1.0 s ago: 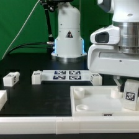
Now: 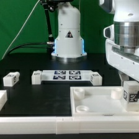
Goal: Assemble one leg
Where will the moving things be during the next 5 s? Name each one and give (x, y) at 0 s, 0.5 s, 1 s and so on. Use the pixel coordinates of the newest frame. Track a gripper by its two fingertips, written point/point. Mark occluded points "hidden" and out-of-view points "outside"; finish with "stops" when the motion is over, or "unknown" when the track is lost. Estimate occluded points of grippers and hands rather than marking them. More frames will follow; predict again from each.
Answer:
robot gripper: (125, 89)/(138, 98) (119, 89)/(138, 96) (116, 92)/(138, 93) (118, 92)/(138, 91) (123, 89)/(138, 90) (125, 88)/(138, 94) (126, 88)/(137, 98) (123, 88)/(138, 98) (119, 90)/(138, 96) (117, 92)/(138, 94) (118, 93)/(138, 94)

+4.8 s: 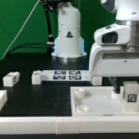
white table leg with tags: (131, 97) (131, 97) (131, 97) (131, 97) (131, 97) (131, 98) (131, 98) (131, 98) (130, 98) (126, 98) (112, 97)
white square tabletop: (106, 104) (106, 104) (106, 104) (106, 103) (105, 104) (105, 104) (105, 104) (105, 104) (105, 104) (103, 103) (92, 100)
robot gripper: (117, 94)/(138, 93) (119, 92)/(138, 94) (122, 91)/(138, 96) (125, 89)/(137, 98) (126, 88)/(138, 101) (122, 89)/(138, 100) (116, 92)/(138, 96) (115, 94)/(138, 94) (120, 94)/(138, 94) (117, 93)/(137, 96) (105, 89)/(121, 97)

